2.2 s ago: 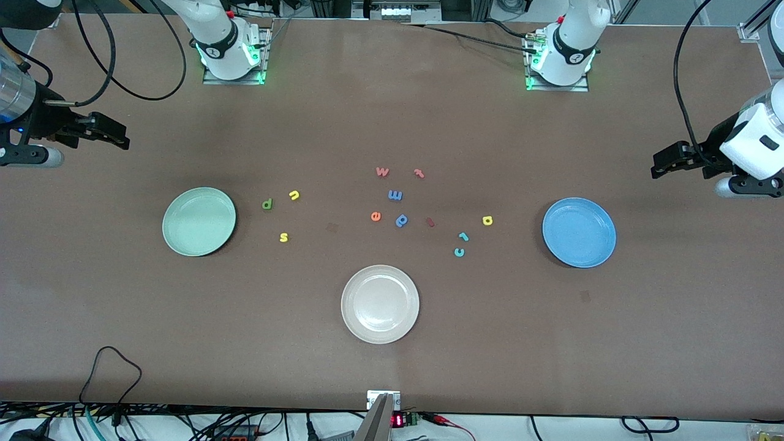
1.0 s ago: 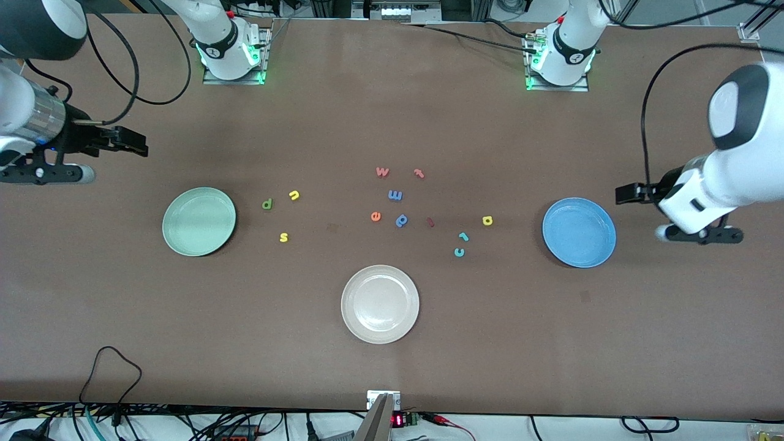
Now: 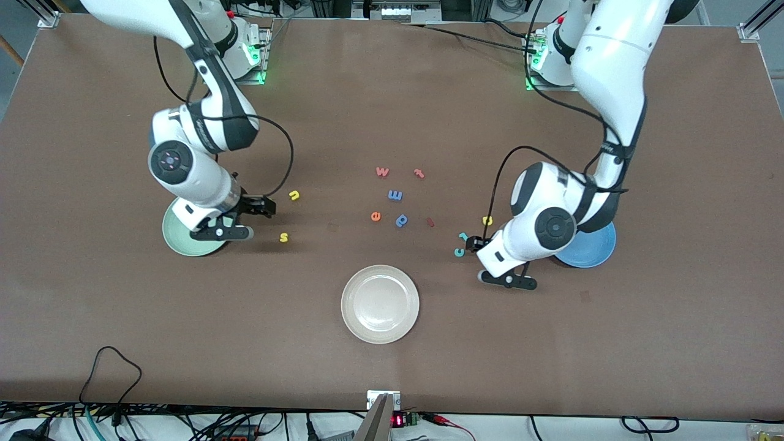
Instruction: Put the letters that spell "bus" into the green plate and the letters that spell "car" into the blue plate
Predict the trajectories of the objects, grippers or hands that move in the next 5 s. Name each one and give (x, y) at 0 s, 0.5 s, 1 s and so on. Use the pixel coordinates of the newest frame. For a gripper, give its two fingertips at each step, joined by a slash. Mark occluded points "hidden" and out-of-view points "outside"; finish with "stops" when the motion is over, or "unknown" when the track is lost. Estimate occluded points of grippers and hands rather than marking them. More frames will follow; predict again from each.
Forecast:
teal letter c: (459, 252) hidden hidden hidden hidden hidden hidden hidden hidden hidden (572, 236)
robot's left gripper: (473, 247)/(503, 251) (452, 253)/(476, 256) (448, 257)/(471, 260) (441, 252)/(463, 255) (447, 250)/(466, 254) (452, 251)/(461, 252) (499, 258)/(509, 260) (565, 240)/(575, 240) (559, 231)/(578, 232) (528, 231)/(549, 235) (484, 223)/(504, 226)
robot's right gripper: (231, 214)/(266, 214) (259, 225)/(282, 224) (262, 229)/(283, 229) (271, 233)/(290, 232) (274, 235)/(293, 235) (275, 237)/(294, 236) (279, 238)/(288, 238) (271, 240)/(278, 240) (212, 225)/(219, 225) (191, 221)/(204, 222) (217, 219)/(245, 220)

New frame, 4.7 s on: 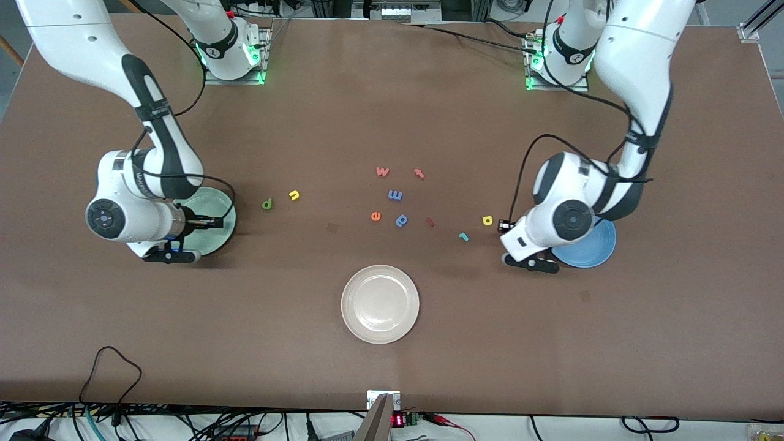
green letter b: (267, 205) (267, 205) (267, 205) (267, 205) hidden hidden hidden hidden hidden hidden (219, 228)
yellow letter a: (488, 221) hidden hidden hidden hidden hidden hidden (567, 238) hidden (564, 239) (564, 239)
robot's left gripper: (504, 228)/(523, 232) (480, 225)/(501, 227) (476, 222)/(495, 225) (475, 217)/(495, 220) (477, 217)/(493, 219) (480, 217)/(489, 219) (517, 224)/(527, 225) (567, 228)/(579, 228) (543, 230)/(564, 231) (476, 229)/(492, 229) (459, 233)/(474, 232)
robot's right gripper: (196, 223)/(219, 223) (234, 213)/(256, 214) (245, 207)/(264, 208) (252, 205)/(267, 206) (255, 204)/(271, 205) (258, 203)/(274, 204) (262, 202)/(274, 203) (263, 202)/(272, 203) (226, 209)/(236, 209) (191, 215)/(202, 216) (180, 218)/(210, 219)

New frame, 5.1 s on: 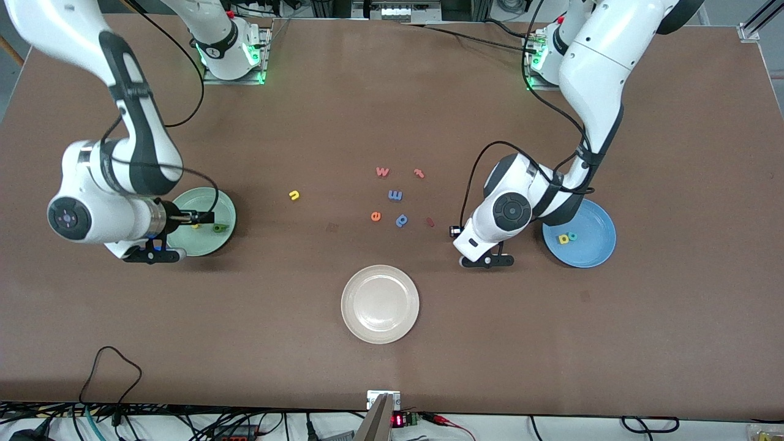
robot's left gripper: (458, 234)/(473, 233) (457, 237)/(472, 235) (450, 233)/(464, 232) (456, 233)/(462, 233) (472, 245)/(475, 245) (550, 245)/(553, 245) (575, 221)/(578, 220) (570, 226)/(593, 224) (590, 234)/(628, 232) (619, 259)/(661, 256) (665, 244)/(711, 240)
robot's right gripper: (178, 218)/(211, 218) (236, 196)/(270, 190) (278, 207)/(308, 196) (279, 210)/(307, 198) (278, 203)/(302, 192) (281, 202)/(301, 194) (284, 201)/(300, 195) (287, 200)/(301, 194) (291, 200)/(299, 196) (255, 210)/(264, 207) (189, 214)/(199, 212)

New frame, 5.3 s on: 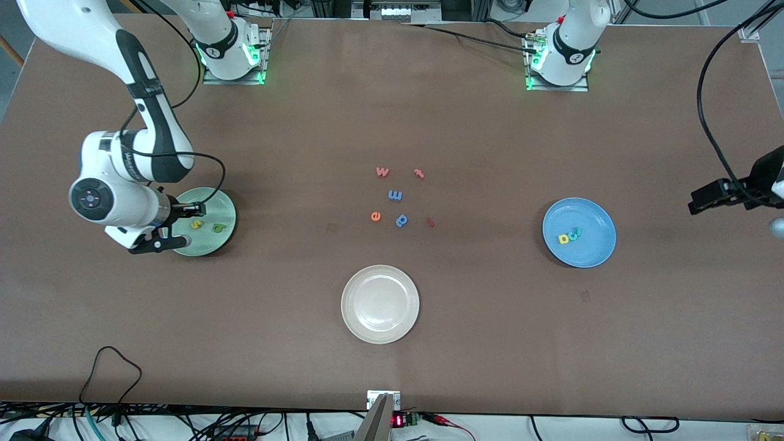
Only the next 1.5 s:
robot's left gripper: (690, 209)/(738, 204) (672, 184)/(719, 180) (671, 174)/(718, 171) (670, 174)/(717, 170)
robot's right gripper: (176, 217)/(199, 214) (77, 182)/(125, 178) (49, 162)/(100, 161) (54, 158)/(104, 157)

